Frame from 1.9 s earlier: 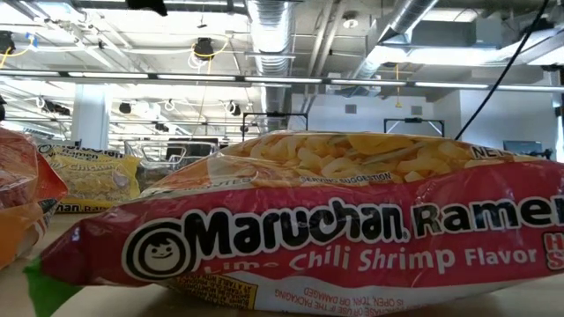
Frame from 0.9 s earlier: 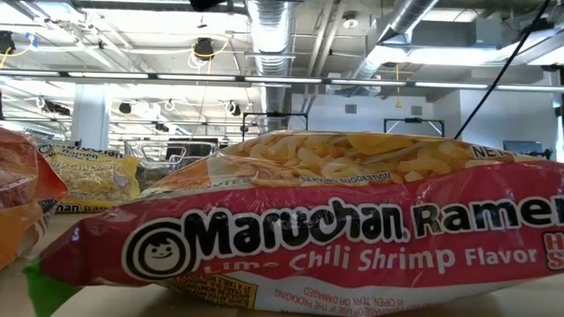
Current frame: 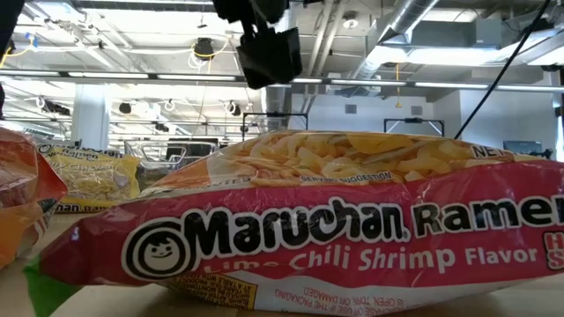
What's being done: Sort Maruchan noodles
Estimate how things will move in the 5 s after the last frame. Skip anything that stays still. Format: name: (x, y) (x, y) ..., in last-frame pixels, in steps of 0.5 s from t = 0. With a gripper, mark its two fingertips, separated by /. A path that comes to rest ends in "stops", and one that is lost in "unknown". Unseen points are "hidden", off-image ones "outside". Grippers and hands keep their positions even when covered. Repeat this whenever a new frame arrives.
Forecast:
pink lime chili shrimp ramen packet: (324, 225) (324, 225) (333, 224) (356, 239) (326, 232) (268, 205) (217, 170) (199, 137) (221, 105) (246, 74) (255, 55)
robot's left gripper: (287, 76)/(277, 19) (299, 103)/(285, 41) (300, 184)/(285, 145) (279, 243)/(263, 218) (260, 252)/(256, 248) (236, 188)/(236, 188) (219, 140)/(219, 140) (209, 102)/(209, 102) (221, 92)/(221, 92) (238, 57)/(238, 57) (243, 42)/(243, 42)
robot's right gripper: outside outside outside outside outside outside outside outside outside outside (303, 11)/(302, 34)

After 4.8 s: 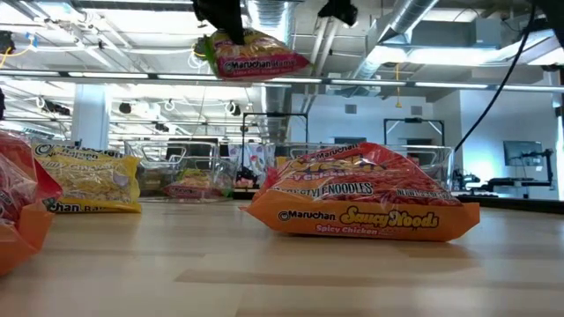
pink lime chili shrimp ramen packet: (254, 55) (257, 54) (259, 53) (260, 53) (260, 52) (265, 57) (272, 65) (269, 68) (265, 70) stops
robot's left gripper: (242, 44)/(242, 44) (243, 42)/(243, 42) (246, 41)/(246, 41) (253, 37)/(253, 37) (254, 37)/(254, 36) (248, 45)/(250, 43) (248, 30)/(251, 21) (227, 37)/(228, 24) (224, 33)/(223, 17) (225, 42)/(223, 22) (224, 46)/(224, 27)
robot's right gripper: outside/(316, 18) (290, 22)/(287, 42) (278, 17)/(275, 38) (275, 32)/(272, 52) (275, 39)/(274, 43) (277, 43)/(277, 45) (290, 51)/(289, 52) (283, 51)/(283, 52) (279, 47)/(278, 48) (276, 46)/(276, 46) (273, 45)/(272, 46)

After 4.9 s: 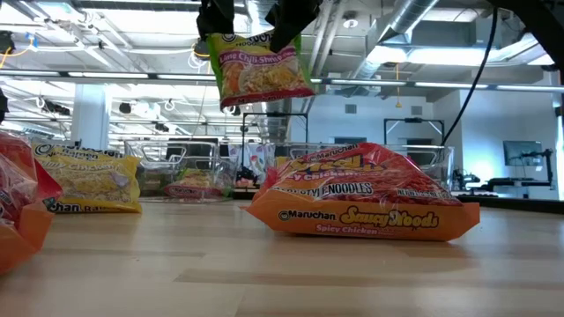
pink lime chili shrimp ramen packet: (260, 69) (267, 71) (277, 76) (290, 82) (292, 80) (293, 72) (294, 63) hidden hidden hidden hidden
robot's left gripper: (224, 45)/(224, 26) (200, 53)/(197, 36) (194, 55)/(190, 38) (171, 54)/(165, 38) (167, 46)/(161, 31) (165, 42)/(159, 27) (200, 2)/outside outside outside (192, 16)/outside (170, 14)/outside
robot's right gripper: (273, 46)/(273, 46) (279, 48)/(279, 48) (286, 48)/(285, 48) (305, 58)/(304, 59) (306, 62)/(306, 63) (301, 63)/(300, 64) (305, 42)/(305, 43) (306, 9)/(307, 10) (303, 10)/(303, 10) outside outside

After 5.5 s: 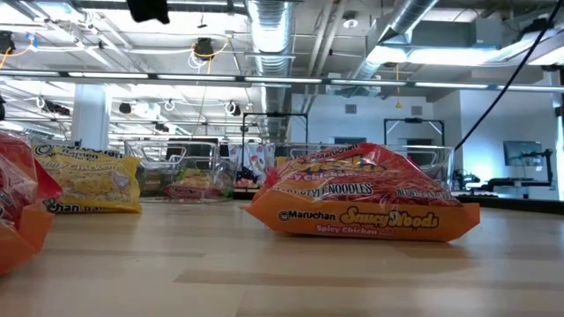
pink lime chili shrimp ramen packet: hidden hidden hidden hidden hidden (225, 2) (222, 22) (219, 46) (211, 80) (203, 134) (204, 167)
robot's left gripper: (169, 21)/outside (184, 31)/(178, 7) (195, 12)/outside outside outside outside outside (206, 22)/(203, 14) (200, 69)/(201, 66) (195, 123)/(196, 120) (202, 149)/(204, 146)
robot's right gripper: outside outside outside outside outside outside outside outside outside (306, 1)/(308, 12) (309, 5)/(309, 15)

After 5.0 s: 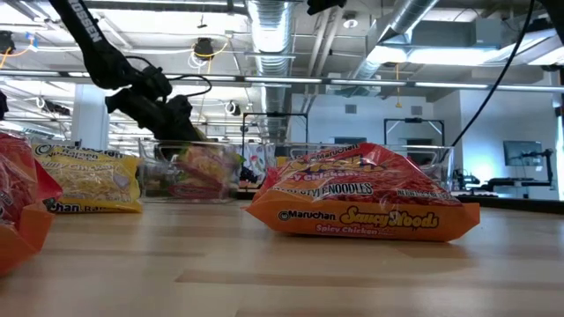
pink lime chili shrimp ramen packet: (204, 167) (199, 174) (202, 175) (197, 177) stops
robot's left gripper: (202, 149)/(204, 146) (196, 159)/(198, 156) (194, 161)/(199, 154) (194, 141)/(199, 134) (191, 80)/(195, 71) (194, 39)/(194, 24) (197, 19)/outside outside outside stops
robot's right gripper: (309, 5)/(309, 15) (314, 12)/(314, 21) (315, 15)/(315, 23) (315, 15)/(315, 23) (317, 16)/(317, 24) (334, 1)/(334, 17) outside/(362, 21) (375, 3)/(368, 38) (349, 59)/(344, 90) (355, 128)/(351, 152) (352, 161)/(354, 178)

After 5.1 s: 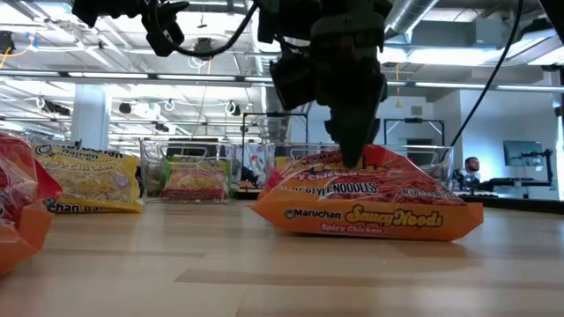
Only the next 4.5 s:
orange spicy chicken noodle packet: (366, 195) (364, 180) (334, 119) (327, 88) (350, 88) (384, 118) (382, 152) (381, 168) (379, 173) (378, 176)
robot's left gripper: outside outside (187, 1)/outside (189, 3)/outside (194, 11)/outside (202, 25)/(196, 2) (205, 35)/(202, 16) (206, 37)/(203, 18) (206, 37)/(203, 18) (199, 51)/(200, 35)
robot's right gripper: (351, 162)/(354, 176) (359, 158)/(359, 159) (330, 86)/(330, 86) (329, 73)/(329, 73) (356, 72)/(356, 72) (387, 111)/(387, 111) (379, 142)/(378, 142) (381, 158)/(380, 158) (380, 159)/(379, 157) (371, 141)/(371, 136)

